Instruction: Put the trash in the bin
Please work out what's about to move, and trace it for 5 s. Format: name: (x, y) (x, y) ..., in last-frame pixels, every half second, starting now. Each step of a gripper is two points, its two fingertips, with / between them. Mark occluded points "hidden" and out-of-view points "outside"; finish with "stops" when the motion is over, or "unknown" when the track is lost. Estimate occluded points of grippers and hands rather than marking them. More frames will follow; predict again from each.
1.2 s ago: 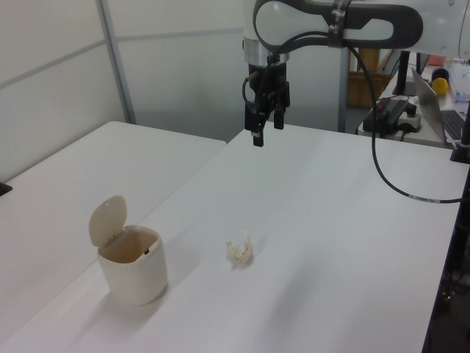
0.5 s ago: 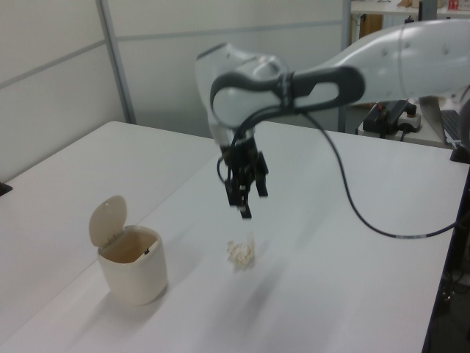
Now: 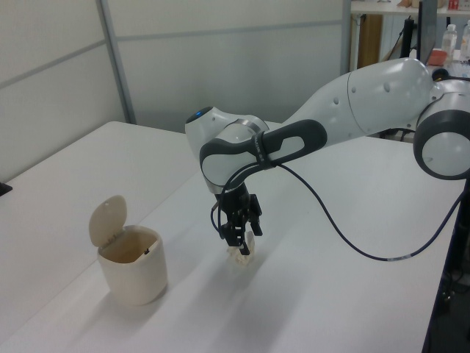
crumpled white tissue: (241, 252) (241, 250) (234, 241) (197, 223) (146, 230) (137, 259) (142, 257) stops
gripper: (259, 236)/(246, 254) (251, 241)/(246, 248) (246, 236)/(245, 236) (208, 216)/(208, 216) (146, 202)/(145, 203) (145, 215)/(132, 228) (197, 176)/(175, 193) (249, 152)/(228, 171) (271, 142)/(251, 160) (274, 139)/(254, 158) (274, 136)/(254, 154)

